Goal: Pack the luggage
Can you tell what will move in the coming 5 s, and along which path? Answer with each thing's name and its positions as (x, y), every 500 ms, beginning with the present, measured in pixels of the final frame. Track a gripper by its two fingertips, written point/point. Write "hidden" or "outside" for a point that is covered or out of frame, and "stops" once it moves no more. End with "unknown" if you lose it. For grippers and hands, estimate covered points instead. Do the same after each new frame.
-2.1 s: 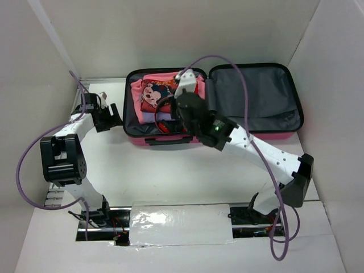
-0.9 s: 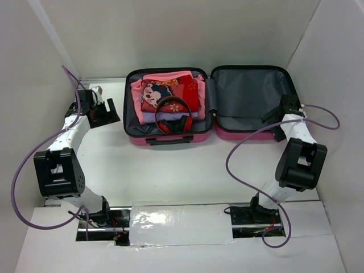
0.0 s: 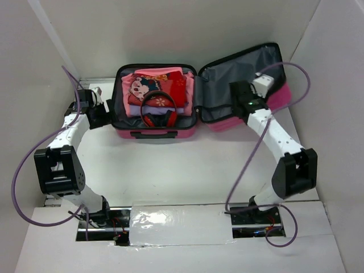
pink and teal suitcase: (199, 97) (170, 89) (153, 87) (144, 92) (130, 95) (125, 95) (125, 94) (124, 95) stops
robot's left gripper: (103, 125)/(118, 120) (103, 128)/(118, 123) (103, 128)/(117, 122) (96, 130)/(111, 123) (81, 126)/(97, 117) (74, 131)/(90, 121) (73, 132)/(90, 121) (74, 133)/(90, 122) (70, 136)/(86, 123) (64, 155)/(78, 140) (54, 153)/(66, 134)
robot's right gripper: (255, 105)/(262, 109) (209, 94)/(219, 96) (150, 122)/(158, 120) (122, 128)/(122, 128) (177, 106)/(179, 106) (139, 136)/(143, 132) (109, 130)/(109, 130) (109, 122)/(109, 122) (105, 119)/(105, 119) (101, 112)/(101, 112) (102, 118)/(102, 118)

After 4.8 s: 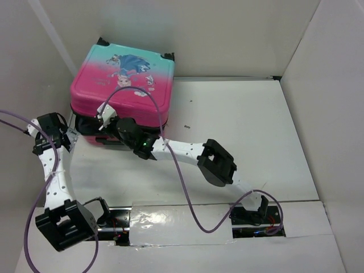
pink and teal suitcase: (122, 95) (122, 97) (122, 98) (122, 98) (122, 98) (122, 98) (133, 99) (152, 106) (156, 118) (153, 119) (152, 119)
robot's left gripper: (60, 157)/(72, 139) (43, 128)/(59, 110) (48, 102)/(66, 90) (57, 101)/(74, 92) (56, 101)/(72, 95) (62, 102)/(78, 99) (72, 93)/(88, 95) (100, 80)/(115, 85) (127, 65)/(142, 73) (83, 34)/(104, 30) (62, 95)/(80, 84)
robot's right gripper: (101, 119)/(101, 119) (101, 96)/(107, 91) (185, 55)/(195, 55) (185, 86)/(188, 86) (175, 92)/(175, 92) (167, 97)/(167, 97) (173, 116)/(173, 116) (190, 135)/(190, 135) (181, 168)/(181, 168) (161, 139)/(161, 139) (204, 67)/(216, 69)

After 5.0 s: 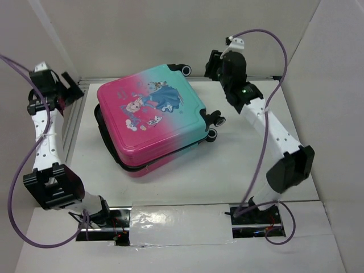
pink and teal suitcase: (152, 119) (153, 119) (153, 119) (153, 118) (145, 123) (140, 126) (139, 126) (139, 125) (141, 122) (157, 118) (173, 117)
robot's left gripper: (61, 103)/(79, 91) (76, 132)/(89, 119) (88, 124)/(102, 116) (85, 107)/(102, 101) (94, 104)/(111, 97) (93, 102)/(109, 93) (58, 117)/(72, 101) (71, 155)/(79, 138) (82, 151)/(90, 136) (93, 123)/(106, 115) (119, 106)/(133, 102)
robot's right gripper: (207, 65)/(218, 67) (196, 79)/(205, 80) (183, 78)/(194, 79) (184, 77)/(195, 76) (168, 72)/(181, 70) (133, 81)/(146, 76) (179, 52)/(192, 51) (179, 87)/(191, 87) (180, 98)/(191, 98) (190, 113)/(201, 114) (216, 126)/(228, 128)

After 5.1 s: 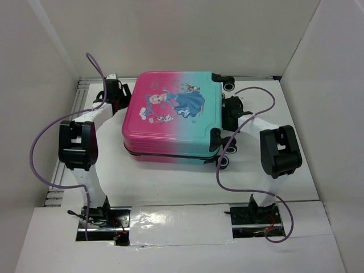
pink and teal suitcase: (174, 117) (194, 112) (195, 111) (194, 108) (192, 104) (191, 108) (190, 110) (189, 112) stops
robot's left gripper: (121, 106)/(135, 102) (137, 106)/(150, 102) (137, 106)/(151, 102) (135, 106)/(149, 103) (132, 103)/(147, 99) (128, 106)/(144, 102) (128, 103)/(144, 101) (122, 96)/(138, 91) (111, 85)/(128, 80) (120, 99)/(136, 95) (126, 94)/(141, 90)
robot's right gripper: (218, 126)/(230, 129) (233, 114)/(245, 118) (235, 113)/(247, 116) (234, 106)/(247, 108) (232, 98)/(246, 101) (232, 101)/(246, 104) (234, 103)/(249, 107) (236, 105)/(252, 109) (245, 83)/(263, 90) (233, 101)/(248, 107) (228, 90)/(242, 95)

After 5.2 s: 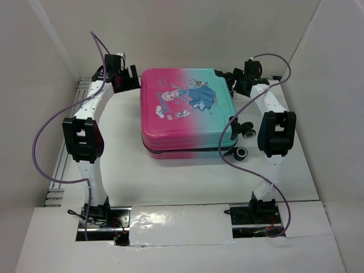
pink and teal suitcase: (189, 113) (190, 112) (191, 111) (191, 111) (195, 110) (196, 108) (196, 107) (197, 108) (197, 107) stops
robot's left gripper: (126, 90)/(141, 87) (127, 84)/(142, 81) (131, 84)/(146, 80) (131, 84)/(146, 81) (132, 85)/(147, 82) (136, 91)/(150, 88) (137, 92)/(151, 88) (124, 76)/(139, 72) (128, 106)/(141, 101) (131, 105)/(144, 100) (133, 106)/(145, 101)
robot's right gripper: (227, 88)/(241, 93) (224, 76)/(235, 85) (220, 71)/(227, 84) (222, 69)/(227, 83) (225, 65)/(226, 75) (231, 56)/(234, 66) (231, 57)/(234, 67) (229, 60)/(233, 69) (230, 56)/(233, 65) (231, 52)/(235, 61) (226, 47)/(230, 56)

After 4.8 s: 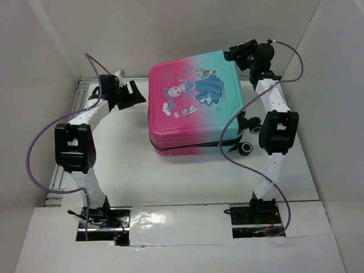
robot's left gripper: (133, 104)/(145, 100) (134, 105)/(146, 100) (135, 104)/(147, 99) (137, 102)/(149, 98) (136, 103)/(148, 99) (111, 88)/(125, 83) (136, 121)/(150, 121) (163, 157)/(177, 162) (161, 154)/(177, 158) (164, 150)/(180, 154) (166, 148)/(182, 151)
robot's right gripper: (231, 48)/(235, 57) (224, 54)/(228, 63) (228, 58)/(232, 67) (231, 55)/(236, 64) (230, 57)/(238, 66) (251, 46)/(265, 55) (242, 95)/(257, 99) (225, 139)/(235, 140) (219, 140)/(229, 141) (218, 137)/(228, 137) (215, 142)/(224, 141)

